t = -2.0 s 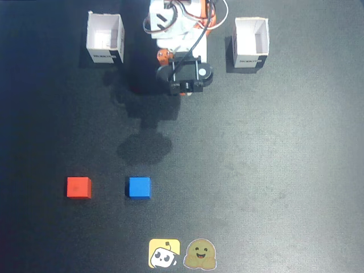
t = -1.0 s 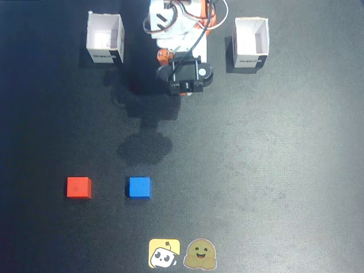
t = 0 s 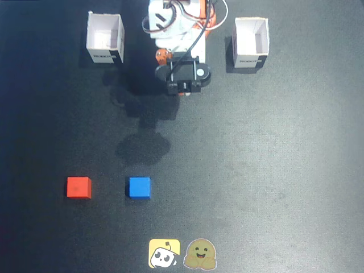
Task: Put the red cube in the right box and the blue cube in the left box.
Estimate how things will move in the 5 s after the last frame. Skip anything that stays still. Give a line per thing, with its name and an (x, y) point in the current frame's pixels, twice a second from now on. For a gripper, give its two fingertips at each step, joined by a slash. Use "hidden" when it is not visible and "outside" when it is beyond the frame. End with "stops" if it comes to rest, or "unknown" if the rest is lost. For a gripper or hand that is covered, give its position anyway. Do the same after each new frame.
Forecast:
gripper: (184, 93)/(184, 93) (184, 93)/(184, 93) (175, 95)/(175, 95) (154, 117)/(154, 117) (122, 141)/(117, 140) (97, 160)/(84, 156) (81, 171)/(66, 165) (98, 182)/(74, 178) (94, 188)/(67, 184) (90, 192)/(63, 187) (91, 195)/(66, 191)

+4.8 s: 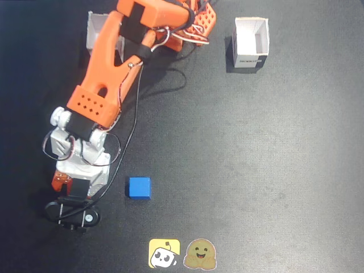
red cube: (79, 188) (80, 188) (83, 180) (78, 152) (70, 108) (64, 63) (77, 40) (95, 28) (101, 33) (103, 38) hidden
gripper: (88, 196)/(62, 191) (90, 195)/(72, 192) (94, 188)/(77, 186) (87, 160)/(70, 156) (70, 115)/(54, 108) (67, 74)/(55, 62) (79, 48)/(70, 34) (93, 39)/(89, 24) (100, 31)/(97, 16) (99, 30)/(94, 14) (103, 62)/(102, 61)

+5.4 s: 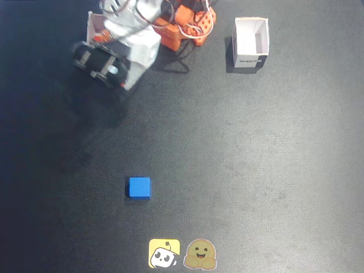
blue cube: (140, 188) (140, 188) (140, 188) (140, 188) (140, 188) (140, 188) (140, 188) (140, 188) (140, 188) (140, 188) (146, 156)
gripper: (125, 86)/(125, 86) (145, 97)/(145, 97) (164, 97)/(164, 97) (162, 105)/(162, 105) (151, 144)/(151, 144) (147, 167)/(140, 167) (148, 178)/(127, 177) (155, 187)/(126, 186) (155, 191)/(130, 190) (150, 192)/(134, 191) (156, 166)/(139, 164)

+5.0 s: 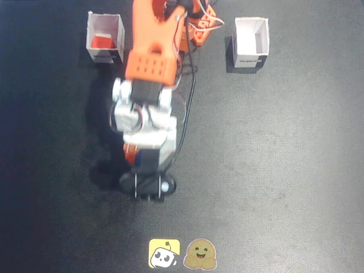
blue cube: (146, 156) (171, 101) (206, 70) (229, 57) (244, 44) (260, 31) (257, 37) (253, 42) (250, 48) stops
gripper: (156, 166)/(139, 164) (180, 117)/(163, 115) (219, 82)/(202, 85) (238, 62)/(222, 68) (257, 39)/(243, 49) (264, 27)/(253, 39) (265, 29)/(254, 40) (266, 30)/(254, 43) (264, 29)/(257, 38) (270, 40)/(270, 40) (241, 77)/(241, 77)

